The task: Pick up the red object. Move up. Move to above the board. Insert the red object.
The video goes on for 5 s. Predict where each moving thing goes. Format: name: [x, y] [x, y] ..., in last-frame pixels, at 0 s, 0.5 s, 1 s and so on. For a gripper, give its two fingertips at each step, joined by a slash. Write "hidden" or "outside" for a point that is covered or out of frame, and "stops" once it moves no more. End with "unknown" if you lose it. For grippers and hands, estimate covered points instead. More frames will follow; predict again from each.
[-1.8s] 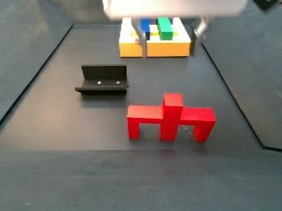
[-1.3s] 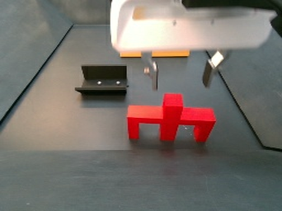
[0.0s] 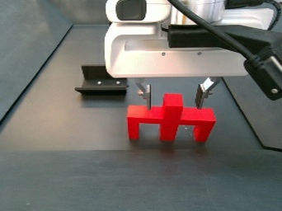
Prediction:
red three-legged block: [171, 118] [173, 117] [172, 116] [172, 116] [171, 115] [175, 96] [189, 28] hidden hidden hidden hidden
gripper: [149, 105]/[195, 105] [158, 104]/[187, 104] [159, 102]/[180, 102] [160, 102]/[181, 102] [160, 100]/[181, 100] [163, 79]/[186, 79] outside outside outside outside outside

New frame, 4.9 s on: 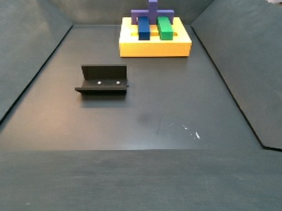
red three-legged block: hidden [157, 0] [152, 8] [153, 10] [154, 10] [155, 13] [155, 15] [155, 17] stops
gripper: outside outside outside outside outside outside [148, 2]/[160, 3] [149, 7]/[161, 7] stops

